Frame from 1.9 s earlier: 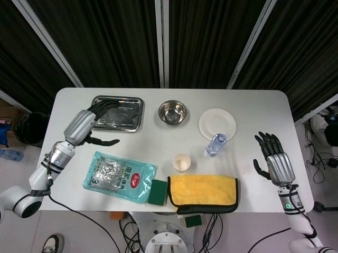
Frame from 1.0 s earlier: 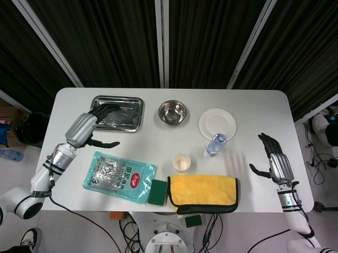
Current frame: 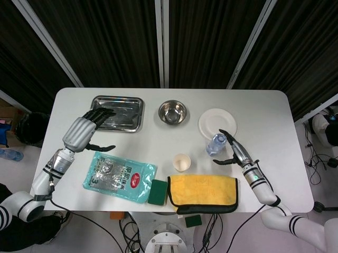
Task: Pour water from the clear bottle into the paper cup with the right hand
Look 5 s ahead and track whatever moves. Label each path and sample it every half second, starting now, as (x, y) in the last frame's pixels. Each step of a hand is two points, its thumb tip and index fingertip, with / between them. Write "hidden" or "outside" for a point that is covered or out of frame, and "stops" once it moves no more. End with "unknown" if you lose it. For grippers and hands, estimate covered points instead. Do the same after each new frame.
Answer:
clear plastic bottle: (216, 145) (214, 144) (215, 143) (216, 144) (219, 141) (224, 135) (220, 140) (210, 150) (202, 151) (201, 150) (202, 147)
left robot hand: (116, 147)/(116, 113) (114, 147)/(114, 113) (115, 147)/(116, 114) (114, 146)/(115, 114) (110, 146)/(110, 113) (97, 145)/(94, 112) (83, 149)/(76, 116) (82, 150)/(75, 117) (82, 148)/(76, 114) stops
right robot hand: (213, 160)/(219, 130) (207, 157)/(213, 127) (208, 150)/(210, 133) (210, 147)/(210, 136) (213, 143)/(213, 133) (217, 139)/(216, 127) (212, 145)/(212, 130) (204, 155)/(201, 140) (199, 159)/(193, 145) (199, 158)/(192, 143) (200, 157)/(191, 142)

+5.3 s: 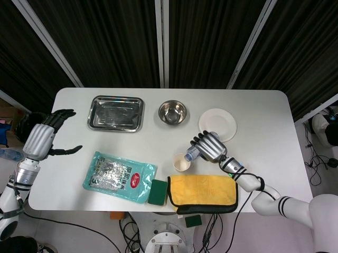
clear plastic bottle: (202, 146) (202, 144) (202, 143) (201, 142) (200, 141) (200, 140) (199, 140) (195, 141) (211, 141) (214, 147) (214, 148)
left robot hand: (82, 146)/(76, 113) (82, 146)/(76, 113) (83, 147)/(77, 114) (82, 147)/(77, 114) (82, 147)/(76, 114) (82, 147)/(77, 114) (83, 147)/(77, 114) (82, 147)/(76, 114) (84, 149)/(79, 116) stops
right robot hand: (201, 156)/(191, 142) (200, 154)/(189, 141) (200, 153)/(188, 141) (199, 152)/(187, 141) (198, 151)/(186, 140) (198, 150)/(187, 139) (196, 149)/(186, 137) (192, 148)/(184, 135) (203, 147)/(203, 132) (208, 151)/(206, 140) (209, 152)/(206, 142)

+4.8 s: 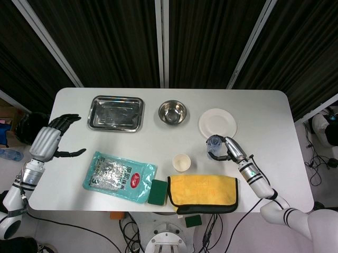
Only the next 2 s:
right robot hand: (209, 152)/(206, 141) (209, 152)/(206, 142) (209, 154)/(207, 139) (215, 158)/(214, 131) (222, 161)/(222, 129)

